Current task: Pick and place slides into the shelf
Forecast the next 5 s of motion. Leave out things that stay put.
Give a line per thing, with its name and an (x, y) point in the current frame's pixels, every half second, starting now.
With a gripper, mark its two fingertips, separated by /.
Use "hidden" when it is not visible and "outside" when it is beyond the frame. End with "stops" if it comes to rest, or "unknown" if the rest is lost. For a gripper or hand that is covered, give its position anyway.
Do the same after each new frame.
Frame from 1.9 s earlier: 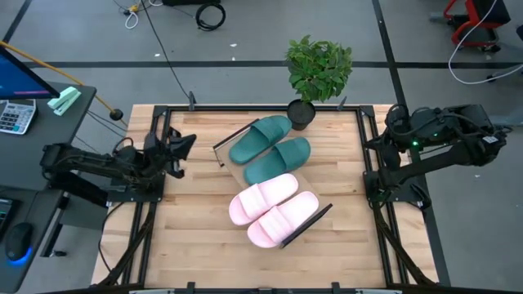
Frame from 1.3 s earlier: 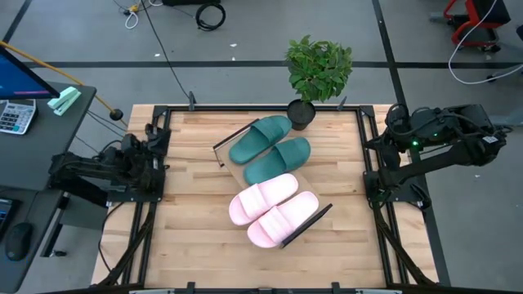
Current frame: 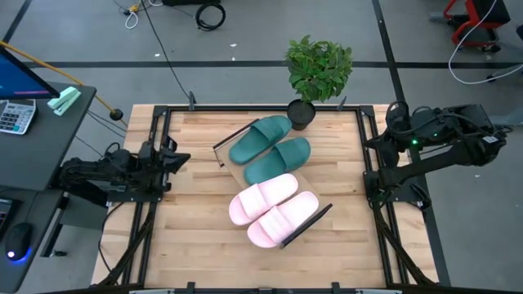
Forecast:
robot's left gripper: (190, 156)/(190, 156) (189, 156)/(189, 156) (195, 165)/(195, 165) (203, 170)/(203, 170) stops
robot's right gripper: (363, 145)/(363, 145) (363, 143)/(363, 143) (364, 143)/(364, 143) (366, 143)/(366, 143) (377, 136)/(377, 136) (392, 137)/(392, 137) (391, 146)/(391, 146) (366, 152)/(366, 152) (342, 161)/(342, 161) (329, 170)/(329, 170) (328, 169)/(328, 169)

